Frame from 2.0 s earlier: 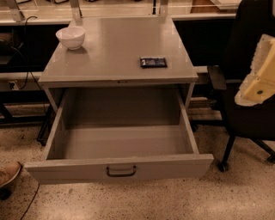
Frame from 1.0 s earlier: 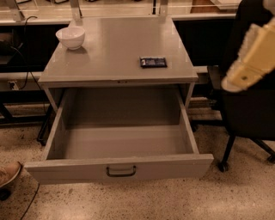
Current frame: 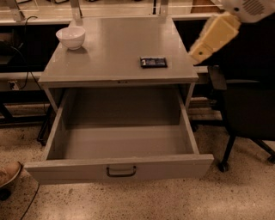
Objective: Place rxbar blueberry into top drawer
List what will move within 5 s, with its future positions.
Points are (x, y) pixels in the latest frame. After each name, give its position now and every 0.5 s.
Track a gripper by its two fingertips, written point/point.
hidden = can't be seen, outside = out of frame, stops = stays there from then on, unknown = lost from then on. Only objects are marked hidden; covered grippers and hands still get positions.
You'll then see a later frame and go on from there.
robot gripper with yellow fingers: (191, 61)/(189, 57) (173, 60)/(170, 55) (154, 58)/(152, 54) (153, 58)/(151, 54) (150, 59)/(148, 55) (147, 62)/(145, 58) (146, 66)/(145, 63) (146, 70)/(145, 66) (146, 73)/(146, 70) (147, 72)/(147, 69) (147, 70)/(148, 65)

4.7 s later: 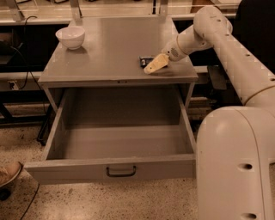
dark blue rxbar blueberry: (153, 62) (153, 62) (153, 62) (151, 55) (145, 33) (144, 48) (144, 64) (142, 80) (140, 95) (136, 113) (127, 122)
robot gripper with yellow fingers: (147, 72)/(147, 68) (147, 69)/(149, 64) (148, 66)/(150, 61) (147, 58)/(150, 52) (143, 36)/(147, 27) (142, 52)/(146, 43) (141, 68)/(146, 58) (140, 84)/(144, 74) (138, 98)/(142, 89) (134, 116)/(138, 107) (125, 125)/(130, 118)

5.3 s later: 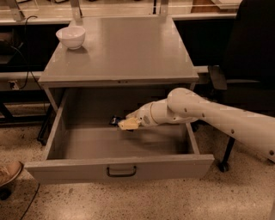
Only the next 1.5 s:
robot gripper with yellow fingers: (120, 126)/(125, 119) (118, 124)/(123, 116) (112, 125)/(113, 121) (117, 126)/(118, 122)

